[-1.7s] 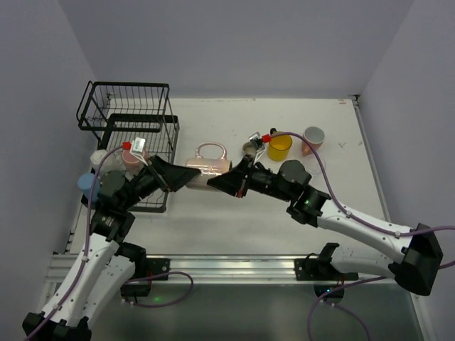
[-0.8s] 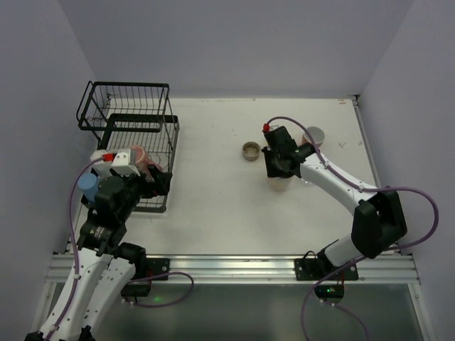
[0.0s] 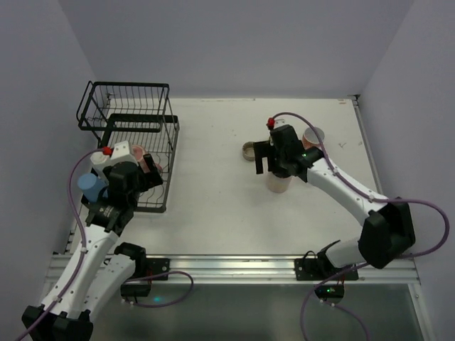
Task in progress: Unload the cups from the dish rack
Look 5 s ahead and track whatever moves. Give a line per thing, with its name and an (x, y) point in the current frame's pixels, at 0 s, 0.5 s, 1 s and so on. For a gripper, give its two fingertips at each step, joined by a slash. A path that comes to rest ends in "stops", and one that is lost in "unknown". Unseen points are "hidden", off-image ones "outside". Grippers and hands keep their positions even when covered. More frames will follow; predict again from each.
patterned rose pink mug: (140, 161) (140, 161) (140, 161) (141, 161) (141, 163) (143, 171) (148, 171) (174, 171) (189, 172) (193, 171) (203, 154)
robot's left gripper: (130, 177)/(156, 169) (125, 170)/(149, 159) (124, 167)/(148, 156) (121, 161)/(145, 151) (120, 160)/(143, 149) (121, 168)/(142, 156) (122, 170)/(143, 158) (154, 163)/(168, 160) (172, 161)/(177, 162) (174, 160)/(180, 162) (114, 153)/(141, 149)
robot's right gripper: (257, 167)/(282, 163) (252, 173)/(275, 166) (246, 178)/(268, 168) (241, 183)/(261, 170) (242, 185)/(261, 171) (241, 184)/(259, 171) (221, 178)/(234, 174) (205, 173)/(217, 176) (198, 171)/(203, 173) (194, 168)/(193, 168) (203, 162)/(205, 162)

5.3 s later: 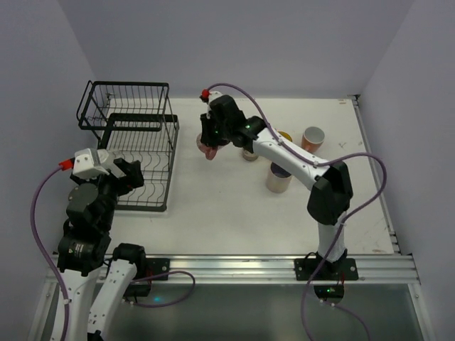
patterned rose pink mug: (209, 143) (222, 148) stops
blue cup: hidden hidden hidden hidden (100, 190) (105, 183) (135, 169) (188, 164) (219, 171) (239, 171) (251, 176)
robot's left gripper: (110, 169)/(138, 161) (107, 173)/(133, 161) (104, 181)/(127, 164) (80, 195)/(99, 174) (75, 194)/(93, 176) (80, 183)/(93, 170) (108, 168)/(123, 158) (175, 159)/(180, 157) (190, 169)/(196, 169) (141, 163)/(165, 162) (136, 170)/(161, 168)
robot's right gripper: (203, 140)/(205, 140) (214, 154)/(216, 152) (207, 157)/(226, 143) (206, 145)/(227, 131) (206, 148)/(225, 134) (208, 147)/(228, 133) (214, 148)/(229, 140) (211, 177)/(219, 173) (214, 172)/(215, 172) (232, 174)/(234, 173) (241, 184)/(243, 183)

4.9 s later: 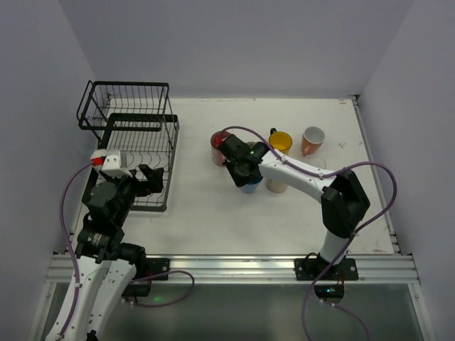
white mug: (107, 164) (107, 164) (107, 164) hidden hidden (107, 164) (109, 163) (117, 167) (148, 160) (175, 158) (191, 165)
robot's left gripper: (136, 169)/(162, 168) (131, 173)/(157, 169) (117, 179)/(142, 168) (96, 179)/(118, 164) (95, 167)/(119, 157) (95, 164)/(119, 155) (96, 161)/(116, 153) (101, 169)/(121, 159) (136, 160)/(153, 154) (168, 156)/(175, 155) (186, 167)/(188, 166)
robot's right gripper: (241, 183)/(243, 182) (233, 185)/(253, 173) (243, 180)/(265, 168) (243, 189)/(262, 174) (241, 194)/(258, 177) (238, 197)/(254, 180) (236, 199)/(251, 181) (240, 198)/(254, 180) (231, 193)/(243, 182) (200, 193)/(212, 184) (191, 174)/(199, 168)

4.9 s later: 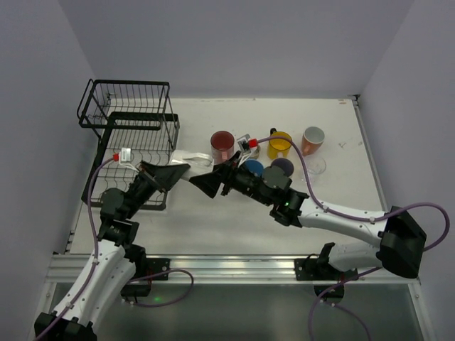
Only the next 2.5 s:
white mug: (192, 165) (187, 166) (200, 167) (212, 180) (217, 187) (217, 186)
robot's left gripper: (185, 165)/(188, 164) (185, 167)/(184, 166) (158, 153)/(176, 158) (141, 169)/(166, 170) stops
robot's right gripper: (190, 178)/(201, 170) (188, 172)/(189, 171) (204, 172)/(206, 171) (204, 188)/(206, 187) (210, 195)/(212, 194) (200, 193)/(218, 179)

